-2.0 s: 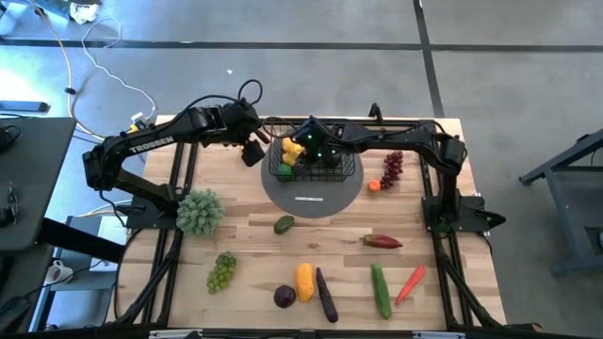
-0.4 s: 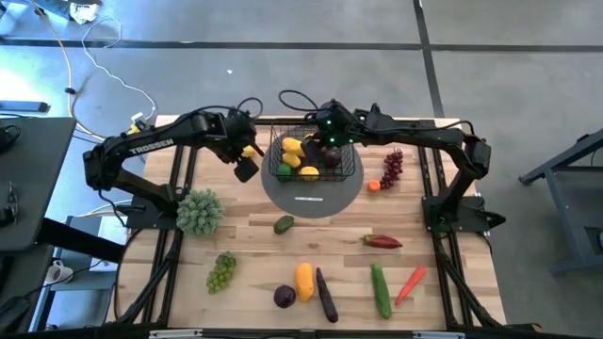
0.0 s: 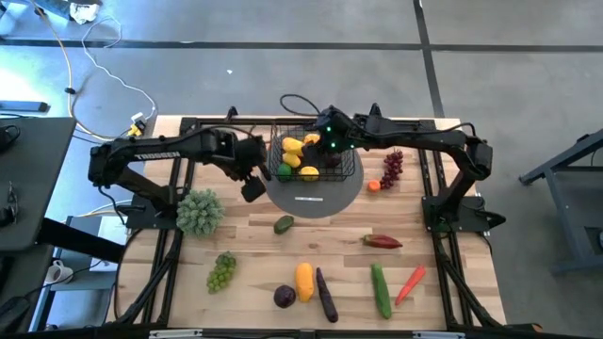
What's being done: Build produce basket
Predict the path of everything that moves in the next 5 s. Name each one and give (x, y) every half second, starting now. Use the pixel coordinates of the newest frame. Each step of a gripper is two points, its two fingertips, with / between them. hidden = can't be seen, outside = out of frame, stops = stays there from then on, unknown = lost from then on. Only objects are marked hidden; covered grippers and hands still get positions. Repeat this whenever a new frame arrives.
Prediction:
dark green avocado: (284, 224) (284, 224) (284, 224) hidden hidden hidden hidden (287, 187) (287, 172) (290, 170) (294, 171)
robot's left gripper: (250, 174)/(258, 187) (260, 188)/(266, 203) (261, 197)/(270, 210) (271, 211)/(278, 224) (278, 215)/(285, 228) (276, 219)/(283, 231) (276, 219)/(279, 227) (281, 196)/(284, 204) (284, 162)/(288, 171) (283, 156)/(286, 164) (281, 153)/(286, 166)
robot's right gripper: (303, 152)/(314, 146) (323, 160)/(335, 154) (328, 170)/(340, 161) (330, 170)/(341, 162) (331, 171)/(342, 162) (332, 171)/(344, 163) (332, 174)/(344, 166) (331, 183)/(344, 176) (332, 178)/(345, 172) (335, 165)/(349, 158) (338, 159)/(351, 152)

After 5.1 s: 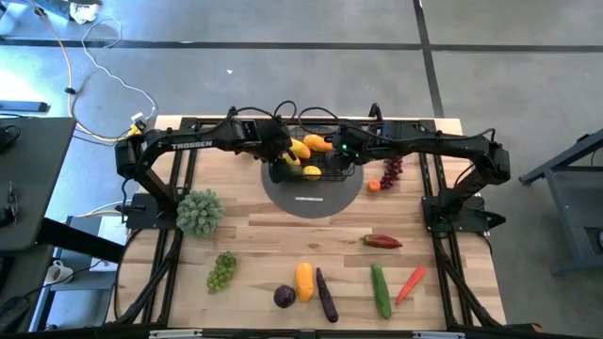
robot's left gripper: (280, 152)/(286, 165) (277, 146)/(283, 159) (264, 155)/(269, 170) (261, 173)/(264, 189) (258, 178)/(263, 192) (252, 191)/(256, 208) (247, 201)/(250, 218) stops
robot's right gripper: (337, 160)/(351, 153) (332, 172)/(345, 167) (328, 193)/(343, 191) (329, 210)/(343, 206) (328, 220)/(342, 215) (321, 234)/(333, 228) (302, 244)/(312, 237) (297, 264)/(309, 260) (298, 270)/(311, 266) (299, 269)/(312, 265) (298, 276)/(312, 270)

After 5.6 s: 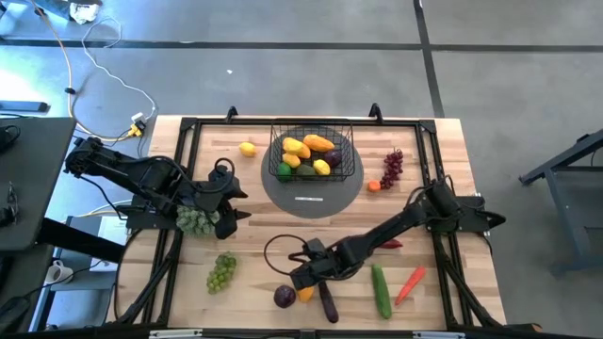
orange papaya: (304, 282) (304, 280) (303, 278) (301, 271) (297, 243) (297, 201) (310, 161) (324, 140) (330, 134) stops
robot's right gripper: (295, 279)/(315, 271) (292, 279)/(309, 273) (294, 271)/(304, 269) (293, 264)/(304, 262) (288, 233)/(298, 232) (286, 194)/(296, 190) (300, 147)/(308, 139) (314, 134)/(319, 123) (320, 135)/(323, 124) (321, 133)/(325, 122) (319, 139)/(324, 124)

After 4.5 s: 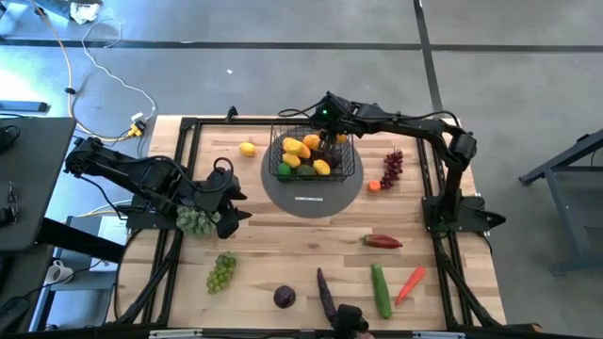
robot's left gripper: (247, 199)/(252, 215) (247, 199)/(252, 215) (247, 199)/(252, 215) (245, 212)/(247, 229) (247, 226)/(249, 245) (264, 247)/(257, 269) (278, 265)/(268, 286) (288, 277)/(278, 298) (290, 286)/(281, 307) stops
robot's right gripper: (321, 133)/(325, 122) (319, 139)/(324, 124) (321, 140)/(329, 125) (319, 146)/(331, 132) (324, 174)/(338, 160) (322, 194)/(337, 181) (323, 197)/(338, 185) (323, 197)/(339, 186) stops

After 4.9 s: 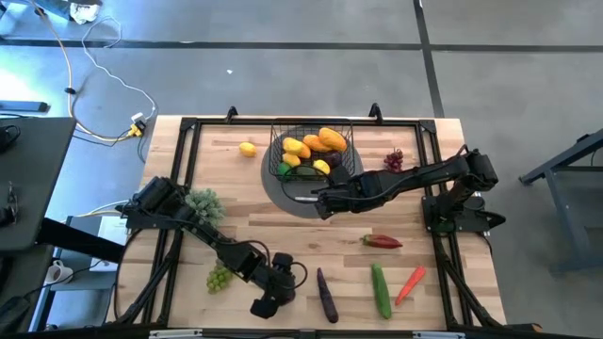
purple cabbage: (285, 295) (292, 278) (301, 256) (310, 211) (319, 167) (310, 143) (309, 140) (310, 143) (311, 147) (313, 152) (314, 157)
robot's left gripper: (290, 286)/(283, 305) (292, 284)/(285, 300) (306, 250)/(302, 266) (318, 202)/(318, 218) (319, 160)/(324, 174) (311, 137)/(317, 150) (308, 136)/(315, 149) (309, 139)/(315, 152) (311, 139)/(318, 152) (312, 141)/(319, 155) (303, 143)/(311, 158)
robot's right gripper: (326, 198)/(342, 188) (332, 193)/(349, 183) (337, 181)/(354, 173) (342, 164)/(361, 157) (342, 154)/(360, 144) (342, 144)/(359, 135) (342, 141)/(360, 135) (341, 141)/(360, 136) (341, 143)/(359, 139) (341, 144)/(359, 140) (341, 149)/(359, 145)

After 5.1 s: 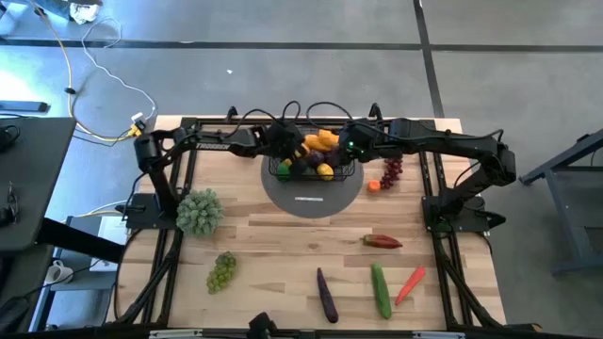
robot's left gripper: (300, 146)/(309, 162) (297, 142)/(305, 159) (293, 147)/(301, 164) (283, 164)/(290, 182) (283, 185)/(288, 206) (275, 207)/(276, 230) (274, 218)/(272, 241) stops
robot's right gripper: (339, 155)/(357, 151) (337, 174)/(354, 168) (354, 200)/(369, 189) (371, 210)/(386, 196) (377, 224)/(392, 210) (382, 244)/(401, 236) (376, 269)/(395, 262) (371, 282)/(388, 276) (371, 281)/(387, 276) (374, 282)/(389, 278) (379, 281)/(384, 280)

